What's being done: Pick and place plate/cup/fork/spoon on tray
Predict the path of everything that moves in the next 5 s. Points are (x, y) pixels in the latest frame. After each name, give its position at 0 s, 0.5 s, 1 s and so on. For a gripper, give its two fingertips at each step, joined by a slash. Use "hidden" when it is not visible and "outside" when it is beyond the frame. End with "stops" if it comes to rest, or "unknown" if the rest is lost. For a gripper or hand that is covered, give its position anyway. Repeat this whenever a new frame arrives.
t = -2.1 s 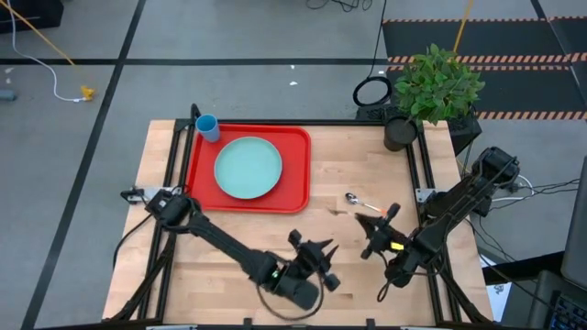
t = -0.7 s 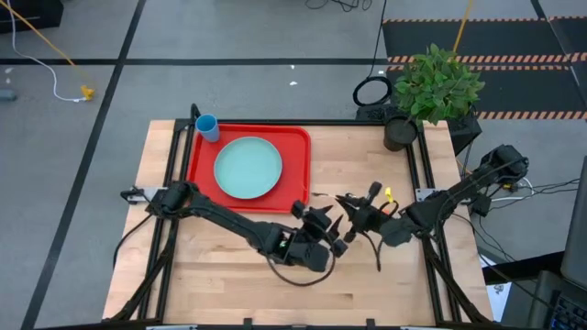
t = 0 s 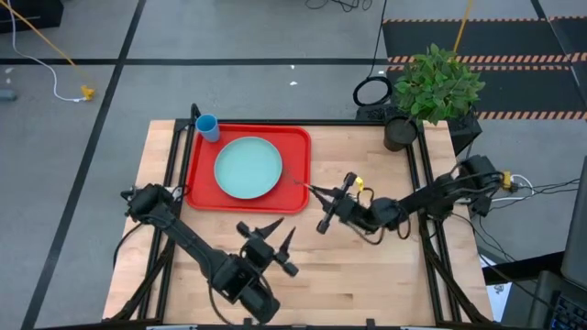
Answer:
fork with orange handle: (304, 184) (302, 202) (299, 198) (298, 194) (302, 191) (306, 188) (308, 188) (309, 191) (310, 191) (311, 196) (313, 204)
robot's left gripper: (285, 217)/(296, 226) (278, 211)/(289, 218) (275, 210)/(286, 217) (307, 217)/(315, 229) (326, 228)/(328, 243) (322, 231)/(324, 245) (301, 190)/(306, 201) (309, 187)/(313, 196) (311, 191)/(312, 193) (313, 196)/(313, 196) (317, 206)/(317, 207)
robot's right gripper: (309, 188)/(309, 188) (305, 199)/(305, 199) (302, 200)/(302, 200) (302, 192)/(302, 192) (304, 189)/(304, 189) (317, 185)/(317, 185) (318, 186)/(318, 186) (314, 187)/(314, 187) (315, 187)/(315, 187) (315, 187)/(315, 187) (312, 198)/(315, 193)

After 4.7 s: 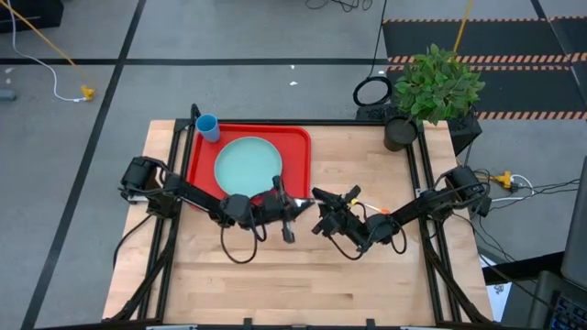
fork with orange handle: (312, 200) (314, 206) (315, 197) (315, 205) (315, 213) (314, 215) (313, 217) (309, 221) (308, 219) (307, 217) (309, 198)
robot's left gripper: (314, 202)/(314, 202) (318, 208)/(318, 208) (319, 198)/(319, 199) (317, 202)/(316, 203) (313, 213)/(313, 213) (313, 213)/(313, 214) (315, 213)/(312, 219) (314, 222)/(310, 230) (314, 222)/(311, 229) (314, 220)/(313, 221) (317, 207)/(317, 208)
robot's right gripper: (314, 189)/(315, 188) (312, 203)/(319, 195) (323, 210)/(335, 198) (316, 220)/(324, 205) (312, 227)/(315, 212) (314, 223)/(314, 219) (314, 223)/(314, 223) (317, 222)/(317, 222) (318, 222)/(318, 222) (316, 223)/(316, 223) (315, 210)/(315, 200)

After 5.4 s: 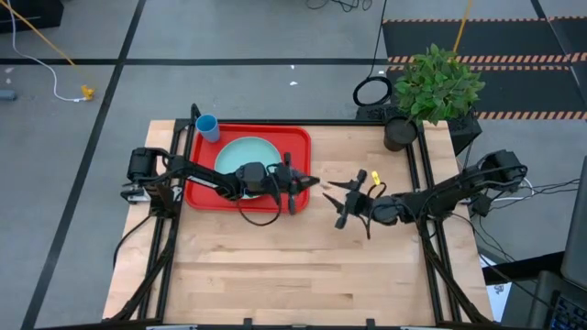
fork with orange handle: (310, 181) (308, 169) (307, 166) (305, 164) (306, 165) (306, 165) (308, 168) (308, 169) (308, 170) (308, 187) (307, 201)
robot's left gripper: (319, 182)/(319, 183) (315, 166)/(315, 167) (312, 165)/(313, 165) (311, 162)/(311, 163) (313, 164)/(313, 164) (313, 164)/(313, 164) (314, 166)/(314, 166) (313, 166)/(313, 166) (315, 168)/(317, 172) (321, 185)/(322, 195) (320, 193)/(320, 204)
robot's right gripper: (322, 191)/(327, 181) (324, 179)/(329, 172) (321, 177)/(327, 168) (320, 178)/(325, 170) (319, 177)/(323, 170) (320, 175)/(322, 172) (316, 175)/(321, 167) (315, 173)/(318, 170) (317, 174)/(318, 171) (317, 195)/(318, 192) (316, 208)/(316, 205)

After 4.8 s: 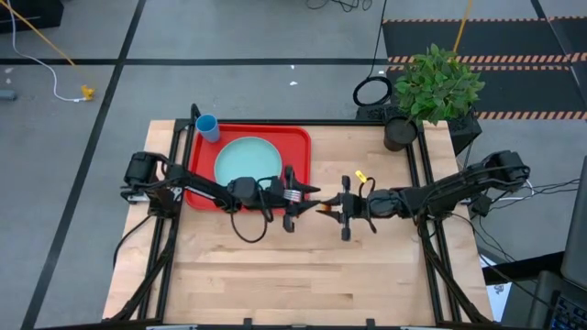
fork with orange handle: (307, 201) (307, 202) (308, 200) (314, 204) (313, 200) (313, 199) (313, 199) (309, 192) (303, 179) (296, 167) (291, 168)
robot's left gripper: (320, 191)/(321, 202) (320, 193)/(320, 204) (318, 192)/(318, 203) (316, 196)/(315, 206) (316, 201)/(315, 211) (316, 197)/(315, 209) (320, 198)/(319, 209) (321, 201)/(320, 202) (312, 193)/(312, 194) (299, 165)/(299, 165) (297, 158)/(297, 158)
robot's right gripper: (316, 208)/(316, 205) (316, 211)/(316, 207) (316, 209)/(316, 205) (320, 212)/(320, 208) (319, 209)/(319, 205) (319, 209)/(319, 205) (319, 208)/(319, 204) (319, 209)/(319, 204) (320, 216)/(320, 206) (327, 217)/(327, 206) (333, 215)/(332, 205)

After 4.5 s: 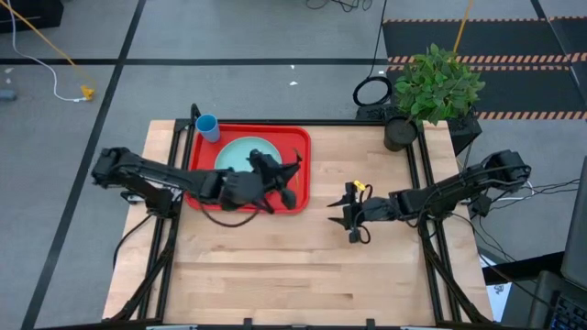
spoon with orange handle: hidden hidden hidden hidden hidden hidden (368, 204) (368, 205) (366, 205) (355, 205) (336, 194)
robot's left gripper: (299, 165)/(299, 165) (297, 158)/(297, 158) (287, 162)/(288, 162) (287, 167)/(288, 167) (285, 164)/(287, 164) (286, 162)/(291, 162) (304, 156)/(308, 158) (281, 165)/(284, 169) (272, 174)/(275, 178) (275, 176)/(277, 180) (277, 181)/(280, 185)
robot's right gripper: (327, 217)/(327, 206) (333, 215)/(332, 205) (333, 217)/(332, 207) (333, 216)/(332, 206) (333, 216)/(332, 206) (333, 216)/(332, 206) (336, 212)/(335, 202) (358, 206)/(359, 196) (360, 207)/(361, 199) (355, 206)/(355, 205) (332, 186)/(332, 186)

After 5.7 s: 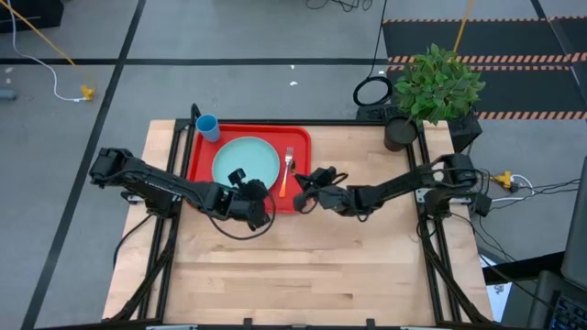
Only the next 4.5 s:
spoon with orange handle: (297, 183) (291, 171) (290, 167) (296, 169) (301, 171) stops
robot's left gripper: (265, 189)/(267, 193) (257, 189)/(260, 194) (257, 184)/(260, 189) (263, 182)/(266, 187) (264, 182)/(266, 187) (264, 183)/(266, 187) (263, 182)/(265, 186) (251, 179)/(253, 183) (248, 181)/(250, 185) (249, 188)/(249, 189)
robot's right gripper: (296, 175)/(296, 175) (292, 163)/(292, 163) (288, 159)/(288, 159) (297, 161)/(297, 161) (300, 164)/(300, 164) (299, 163)/(302, 163) (291, 169)/(293, 167) (306, 193)/(306, 192) (336, 202)/(336, 201) (348, 207)/(348, 207)

